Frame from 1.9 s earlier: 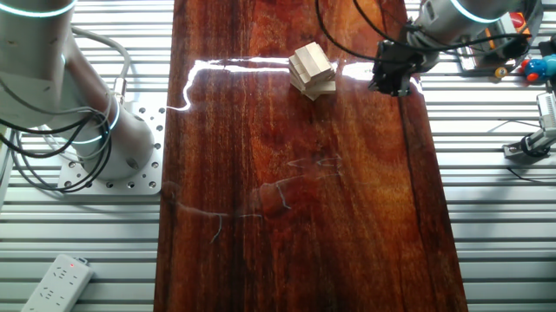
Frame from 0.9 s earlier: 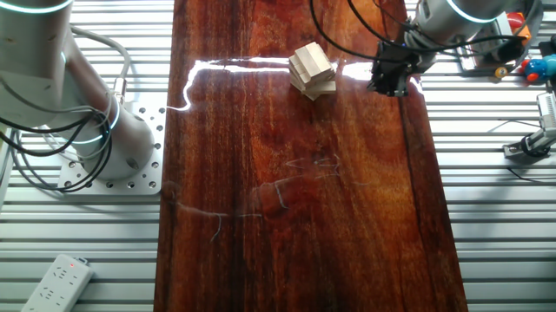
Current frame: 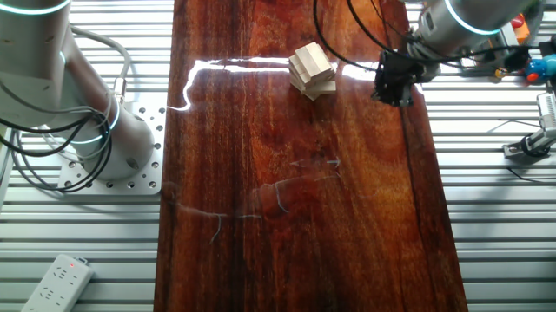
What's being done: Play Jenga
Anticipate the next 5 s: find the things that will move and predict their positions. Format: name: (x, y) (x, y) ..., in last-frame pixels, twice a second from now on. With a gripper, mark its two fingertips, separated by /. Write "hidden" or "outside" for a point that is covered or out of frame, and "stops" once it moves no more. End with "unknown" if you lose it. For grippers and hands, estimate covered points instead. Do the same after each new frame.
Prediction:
gripper: (375, 99)/(375, 99) (378, 106)/(378, 106) (376, 102)/(378, 110) (376, 102)/(378, 110) (376, 97)/(379, 114) (374, 92)/(377, 109) (371, 90)/(373, 107) (367, 90)/(369, 107) (367, 90)/(369, 107) (369, 90)/(369, 106) (369, 96)/(369, 104)

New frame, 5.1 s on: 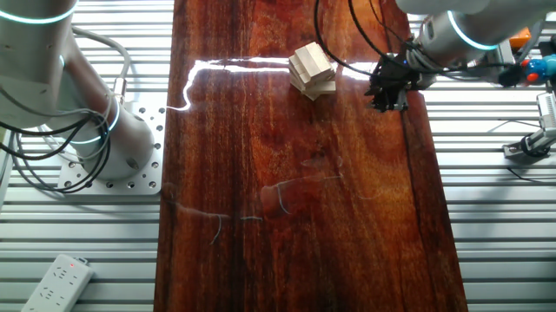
gripper: (369, 97)/(370, 105) (360, 96)/(362, 104) (358, 97)/(360, 106) (354, 94)/(359, 111) (353, 95)/(358, 111) (354, 95)/(358, 111) (354, 99)/(357, 107) stops

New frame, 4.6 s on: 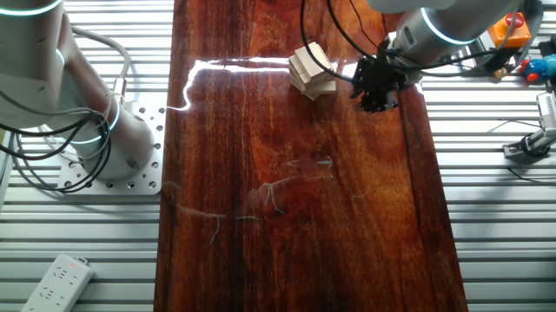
gripper: (355, 98)/(358, 106) (353, 97)/(356, 105) (341, 88)/(346, 104) (345, 88)/(350, 105) (346, 91)/(350, 107) (345, 91)/(349, 108) (344, 91)/(348, 108) (345, 89)/(349, 107) (341, 87)/(347, 111) (336, 93)/(341, 112) (333, 99)/(337, 116)

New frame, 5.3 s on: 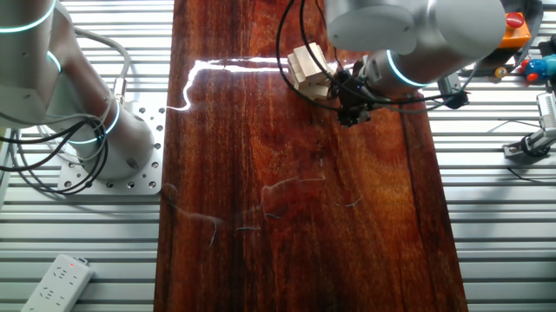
wooden Jenga block: (302, 87) (302, 87) (302, 87) (302, 87) (302, 87) (302, 87) (302, 87) (301, 87) (297, 91) (293, 95) (289, 99)
gripper: (332, 101)/(336, 117) (343, 98)/(348, 115) (347, 92)/(354, 116) (344, 89)/(351, 114) (341, 89)/(348, 114) (340, 88)/(346, 113) (337, 89)/(343, 114) (331, 91)/(337, 116) (325, 95)/(332, 119) (317, 99)/(324, 123) (311, 102)/(318, 127)

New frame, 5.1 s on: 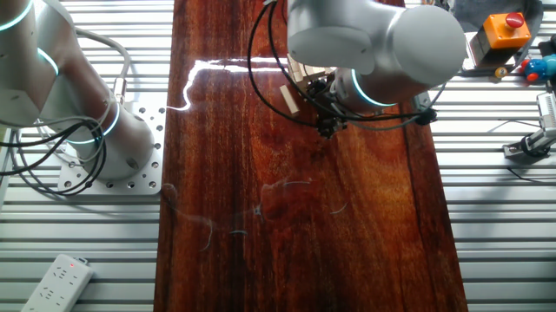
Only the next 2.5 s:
gripper: (309, 103)/(316, 127) (312, 103)/(320, 127) (331, 100)/(337, 114) (350, 104)/(350, 104) (361, 111)/(361, 111) (362, 112)/(362, 112)

